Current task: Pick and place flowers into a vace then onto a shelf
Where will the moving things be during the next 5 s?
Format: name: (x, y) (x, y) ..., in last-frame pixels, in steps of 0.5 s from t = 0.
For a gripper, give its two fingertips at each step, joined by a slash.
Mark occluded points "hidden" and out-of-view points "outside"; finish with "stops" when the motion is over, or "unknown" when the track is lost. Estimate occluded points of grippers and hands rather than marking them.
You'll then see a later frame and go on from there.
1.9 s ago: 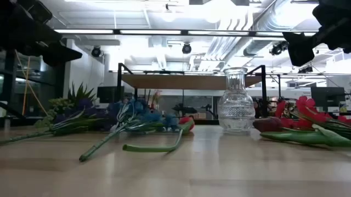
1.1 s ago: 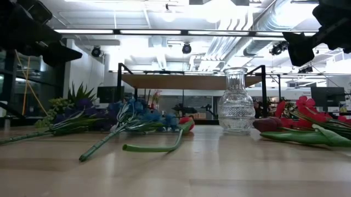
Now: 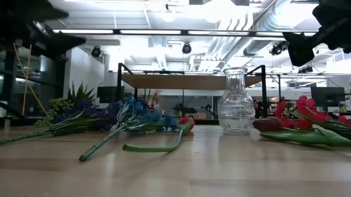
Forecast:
robot's left gripper: (86, 37)/(66, 7) (88, 24)/outside (88, 15)/outside outside outside outside outside outside outside outside outside
robot's right gripper: (319, 3)/(284, 33) (304, 12)/(277, 35) outside outside outside outside outside outside outside outside outside

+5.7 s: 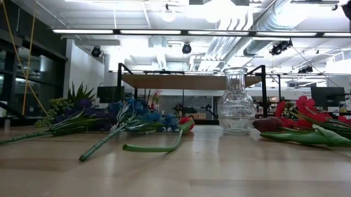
dark red tulip with green leaves: (309, 135) (309, 135) (309, 135) (309, 135) (309, 135) (309, 135) (309, 135) (308, 135) (306, 136) (297, 118) (280, 30)
robot's right gripper: outside (324, 57)/outside (325, 95)/outside (317, 119)/outside (299, 125)/(337, 136) (308, 148)/(350, 154) (311, 150)/(348, 155) (314, 150)/(343, 155) (322, 152)/(335, 154) (340, 144)/(343, 145) (318, 36)/(319, 37)

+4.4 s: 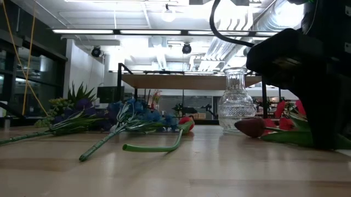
dark red tulip with green leaves: (301, 136) (284, 47) (248, 14) (200, 16) (160, 13) (147, 7) (142, 2) (140, 2) (140, 2) (135, 6) (135, 7)
robot's right gripper: (329, 150)/(332, 151) (347, 68)/(348, 68) outside outside outside outside outside outside outside outside outside

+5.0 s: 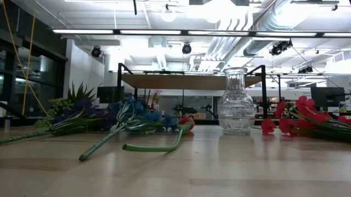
dark red tulip with green leaves: (135, 7) (136, 7) (134, 7) (131, 7) (128, 8) hidden hidden hidden hidden hidden hidden

